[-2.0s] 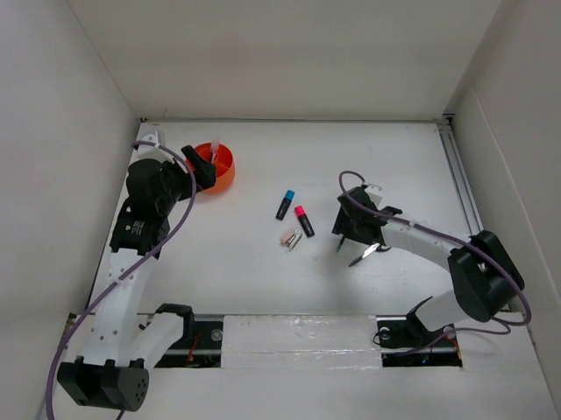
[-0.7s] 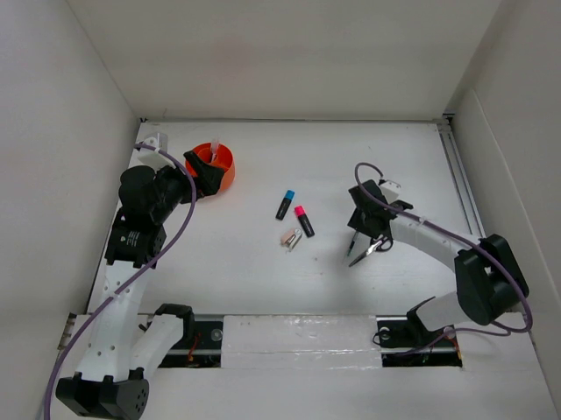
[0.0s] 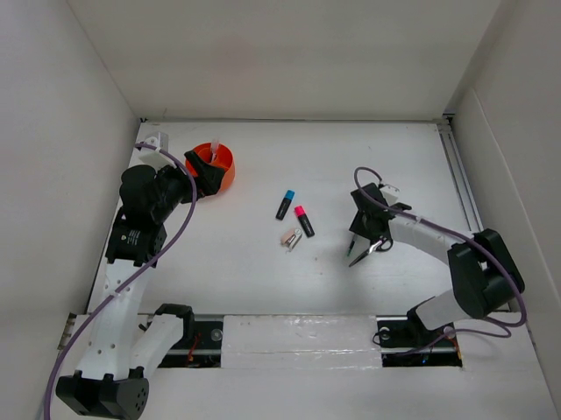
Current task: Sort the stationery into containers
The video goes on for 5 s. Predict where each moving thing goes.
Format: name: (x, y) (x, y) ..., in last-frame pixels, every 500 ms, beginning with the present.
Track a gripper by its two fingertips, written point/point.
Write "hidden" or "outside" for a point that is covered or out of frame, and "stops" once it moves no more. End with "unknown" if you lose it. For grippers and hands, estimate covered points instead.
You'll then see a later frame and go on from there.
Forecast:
green pen: (354, 240) (354, 240) (327, 226) (299, 213) (269, 203) (257, 203) (245, 202) (235, 192) (206, 142) (201, 135) hidden
robot's left gripper: (193, 175)/(222, 169) (193, 175)/(222, 169) (187, 174)/(217, 168) (229, 182)/(248, 189) (248, 191)/(254, 206) (249, 194)/(253, 205) (250, 198)/(252, 202) (250, 195)/(251, 195) (212, 130)/(213, 130) (194, 125)/(196, 125) (197, 133)/(199, 133)
robot's right gripper: (356, 230)/(366, 234) (354, 231)/(363, 234) (358, 231)/(358, 231) (344, 185)/(344, 185) (266, 181)/(266, 181) (244, 173)/(244, 173) (237, 183)/(237, 183) (236, 185)/(241, 181) (284, 198)/(300, 184) (334, 232)/(347, 217) (334, 240)/(349, 226)

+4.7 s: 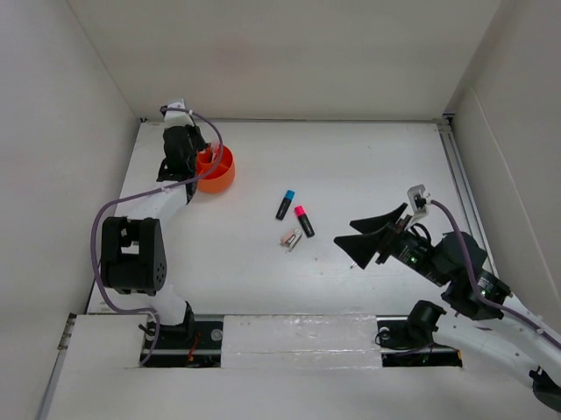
green pen: (202, 136) hidden hidden (205, 151) stops
robot's left gripper: (195, 127)/(196, 127) (198, 132)/(200, 132) (196, 138)/(205, 136) (173, 129)/(202, 116) (142, 102)/(176, 84) (160, 189)/(192, 175) (159, 189)/(191, 175) (159, 189)/(191, 175) (160, 188)/(192, 175) (162, 188)/(194, 176) (209, 186)/(235, 182)
robot's right gripper: (334, 237)/(349, 222) (337, 241)/(352, 227) (342, 243)/(357, 228) (335, 237)/(353, 226) (315, 222)/(343, 220) (310, 219)/(329, 217) (301, 222)/(316, 221) (302, 222)/(313, 221) (302, 224)/(314, 222) (305, 224)/(313, 224) (308, 231)/(316, 230)

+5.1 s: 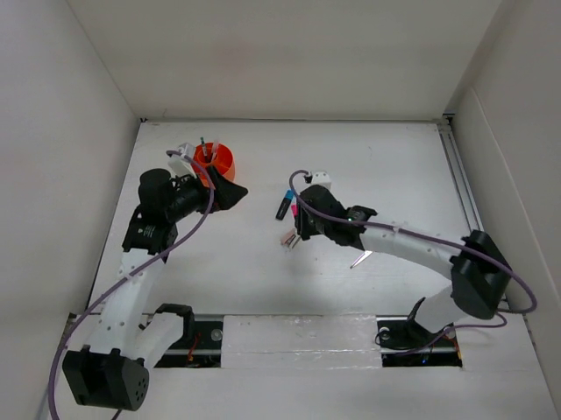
pink-capped highlighter: (298, 222) (274, 212) (257, 209) (244, 206) (239, 201) (203, 161) (165, 140) (167, 146) (181, 157) (189, 163) (193, 165)
robot's left gripper: (223, 192)/(246, 189) (239, 197)/(256, 198) (241, 197)/(257, 198) (248, 197)/(251, 197) (247, 193)/(249, 192) (196, 143)/(199, 142) (146, 127)/(149, 125) (162, 140)/(165, 138) (175, 144)/(178, 143) (178, 144)/(181, 143) (172, 145)/(189, 138)
robot's right gripper: (297, 222)/(305, 221) (270, 212)/(277, 208) (250, 212)/(258, 208) (244, 215)/(252, 210) (240, 218)/(256, 209) (263, 219)/(289, 205) (287, 234)/(312, 219) (291, 240)/(315, 225) stops

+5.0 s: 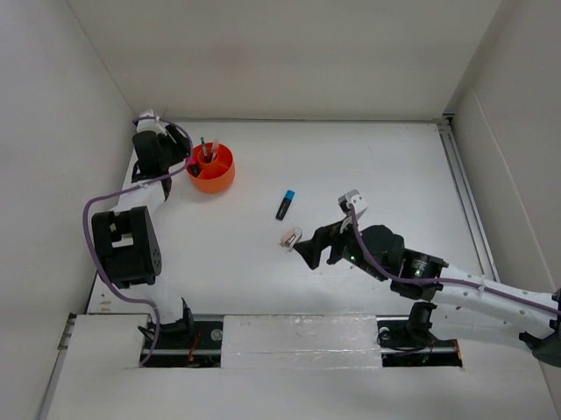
blue-capped highlighter: (285, 205) (285, 205) (285, 205) (287, 205) (290, 207) (295, 207) (275, 172) (251, 169) (235, 175) (228, 173) (220, 170)
robot's left gripper: (175, 146)/(188, 140) (136, 99)/(164, 83) (140, 125)/(169, 108) (143, 128)/(170, 110) (144, 128)/(171, 111) (189, 133)/(206, 121) (219, 156)/(231, 148) (219, 161)/(231, 153) (220, 161)/(231, 154) (226, 158)/(228, 157) (225, 156)/(226, 156)
robot's right gripper: (294, 243)/(318, 229) (269, 206)/(299, 203) (276, 205)/(301, 209) (276, 205)/(297, 209) (288, 208)/(292, 208) (296, 214)/(303, 214) (276, 172)/(283, 171) (242, 170)/(249, 167) (231, 175)/(238, 172) (223, 177)/(231, 174) (213, 178)/(238, 170)

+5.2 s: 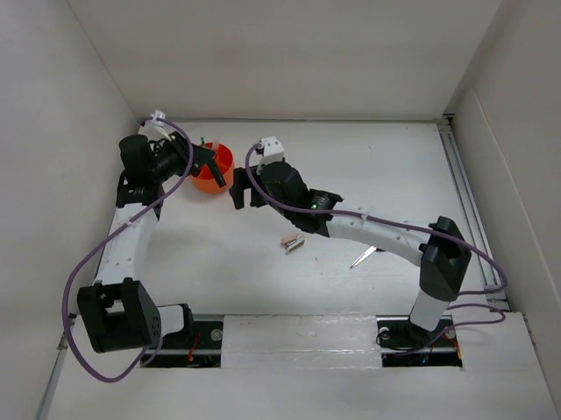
blue-capped highlighter: (214, 168) (175, 150) (178, 145) (182, 151) (187, 157) (188, 160) (189, 162) stops
robot's left gripper: (210, 152)/(212, 151) (164, 135)/(167, 133) (169, 127)/(171, 126) (175, 138)/(178, 136) (176, 139)/(178, 138) (180, 148)/(183, 147) (181, 151)/(184, 149) (169, 151)/(191, 139) (142, 106)/(170, 88) (131, 116)/(159, 109) (172, 120)/(197, 109)
robot's right gripper: (232, 188)/(259, 180) (288, 216)/(314, 210) (305, 229)/(329, 221) (307, 234)/(331, 228) (309, 234)/(333, 228) (311, 235)/(335, 229) (315, 236)/(339, 230) (314, 236)/(339, 230) (318, 232)/(347, 232) (359, 215)/(386, 228) (337, 229)/(365, 238)

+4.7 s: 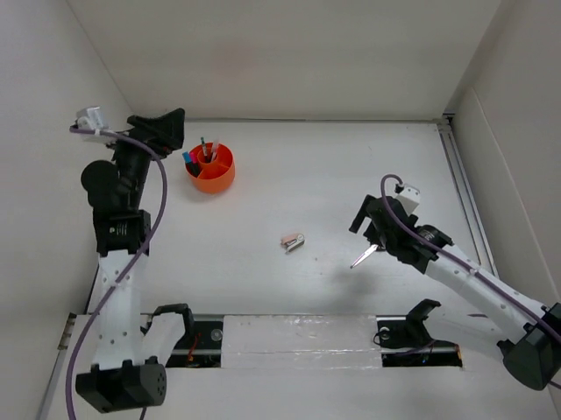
small pink stapler: (293, 242) (293, 242) (293, 242) (293, 242) (293, 242) (291, 240) (305, 220) (316, 186) (295, 174) (268, 172) (253, 177)
robot's left gripper: (155, 118)/(181, 108) (170, 112)/(197, 101) (203, 123)/(234, 119) (204, 123)/(234, 119) (204, 123)/(235, 119) (204, 123)/(235, 119) (218, 126)/(246, 126) (249, 173)/(262, 185) (252, 172)/(262, 188) stops
robot's right gripper: (355, 222)/(383, 234) (314, 226)/(342, 234) (284, 223)/(310, 236) (286, 228)/(308, 247) (287, 230)/(305, 247) (292, 235)/(298, 242) (304, 226)/(312, 232) (324, 172)/(334, 175) (275, 179)/(283, 177) (263, 169)/(272, 166) (246, 176)/(255, 172)

